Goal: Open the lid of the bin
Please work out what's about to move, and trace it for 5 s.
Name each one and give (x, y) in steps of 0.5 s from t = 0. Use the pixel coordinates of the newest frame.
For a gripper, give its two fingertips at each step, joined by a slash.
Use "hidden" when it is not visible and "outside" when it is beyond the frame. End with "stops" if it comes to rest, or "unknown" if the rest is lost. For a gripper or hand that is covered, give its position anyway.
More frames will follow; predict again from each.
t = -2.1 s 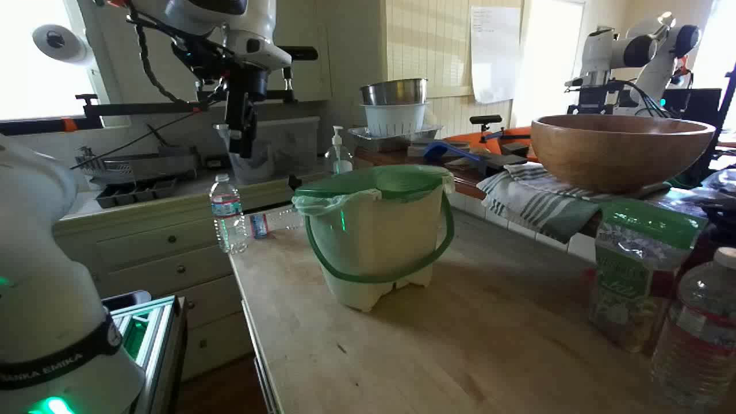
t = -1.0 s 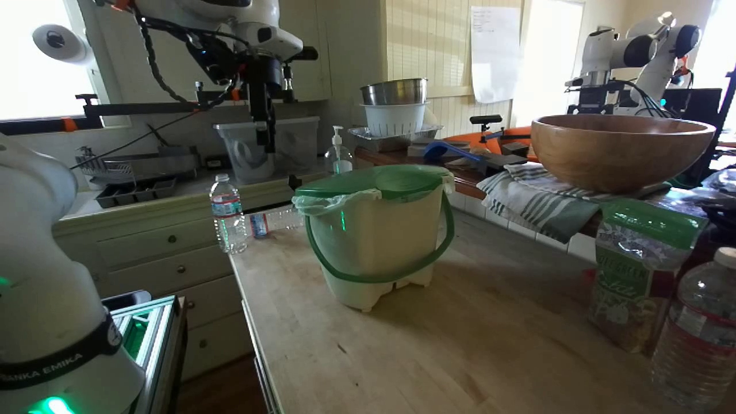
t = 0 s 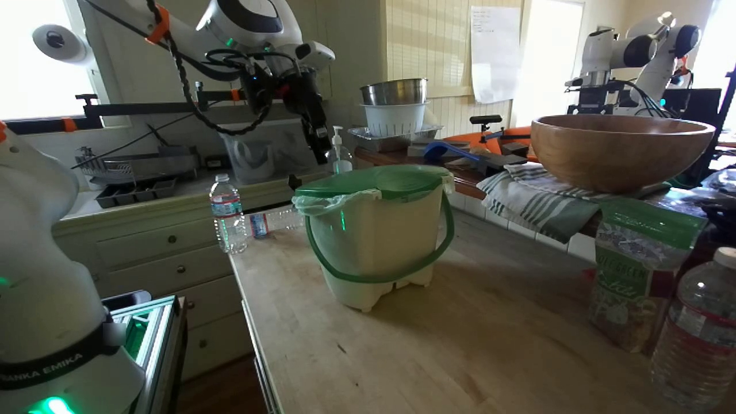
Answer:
gripper: (329, 149)/(325, 163) (331, 152)/(326, 165) (339, 165)/(332, 176) (350, 162)/(339, 177) (356, 163)/(343, 181) (361, 163)/(346, 185) (360, 160)/(345, 184) (361, 164)/(345, 188) (363, 166)/(346, 191) (363, 159)/(347, 185) (365, 151)/(349, 178)

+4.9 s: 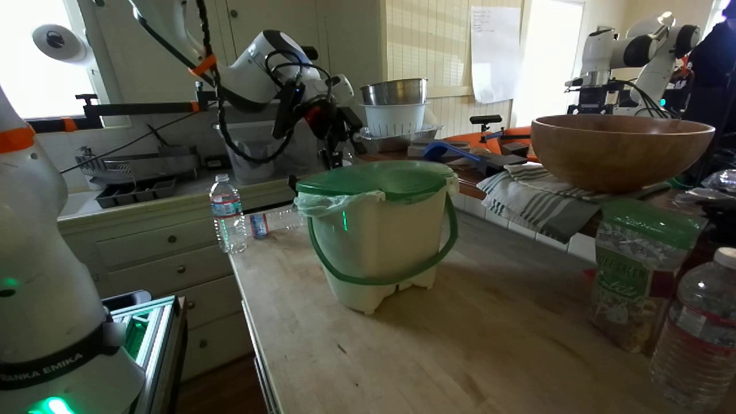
green bin lid: (377, 179) (382, 174) (388, 168) (386, 171) (384, 176) (381, 181) stops
gripper: (364, 152)/(349, 179) (367, 137)/(352, 166) (370, 113)/(357, 146) (377, 93)/(365, 130) (377, 83)/(366, 122) (380, 71)/(369, 111) (377, 103)/(364, 139) (363, 127)/(349, 157) (361, 146)/(345, 173) (359, 155)/(342, 181) (361, 166)/(344, 190)

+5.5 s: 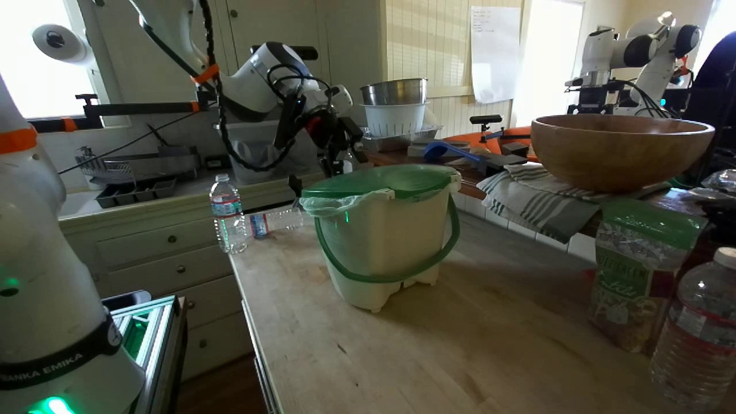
green bin lid: (381, 182) (381, 182) (381, 182) (381, 180) (383, 177) (382, 172) (382, 163) (382, 152) (383, 144) (384, 136) (388, 128)
gripper: (366, 161)/(350, 187) (369, 160)/(354, 188) (371, 161)/(356, 190) (371, 156)/(356, 186) (369, 144)/(356, 176) (369, 134)/(356, 168) (367, 112)/(356, 148) (371, 94)/(362, 134) (375, 73)/(368, 117) (378, 55)/(372, 103) (384, 38)/(379, 89)

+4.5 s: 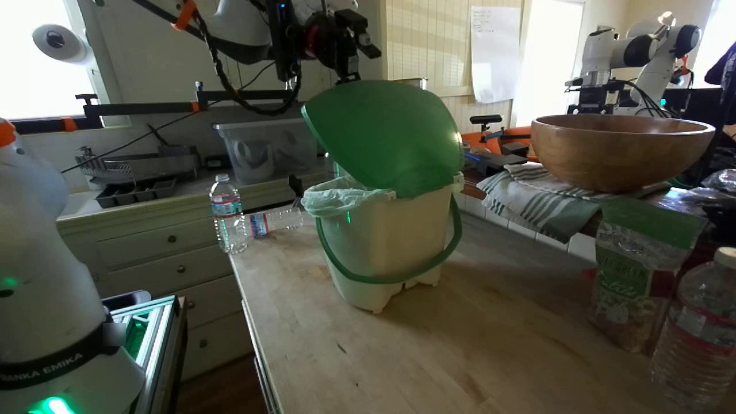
green bin lid: (384, 136) (388, 127) (393, 122) (398, 121) (399, 120) (401, 119) (403, 118) (402, 116) stops
gripper: (378, 54)/(373, 102) (384, 36)/(379, 88) (390, 19)/(385, 76) (395, 17)/(389, 77) (393, 3)/(389, 67) outside/(390, 61) outside/(390, 62) outside/(389, 52) outside/(388, 51) outside/(379, 47) outside/(372, 46)

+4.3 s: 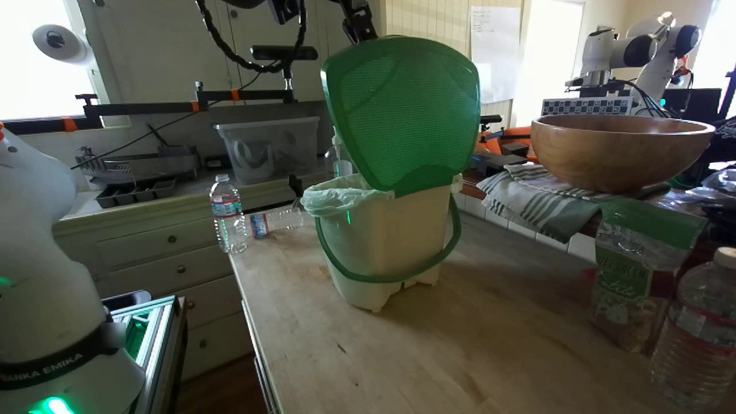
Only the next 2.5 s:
gripper: outside/(383, 49) outside/(374, 45) outside/(370, 52) (360, 15)/(360, 62) (326, 30)/(331, 67) (299, 43)/(304, 75)

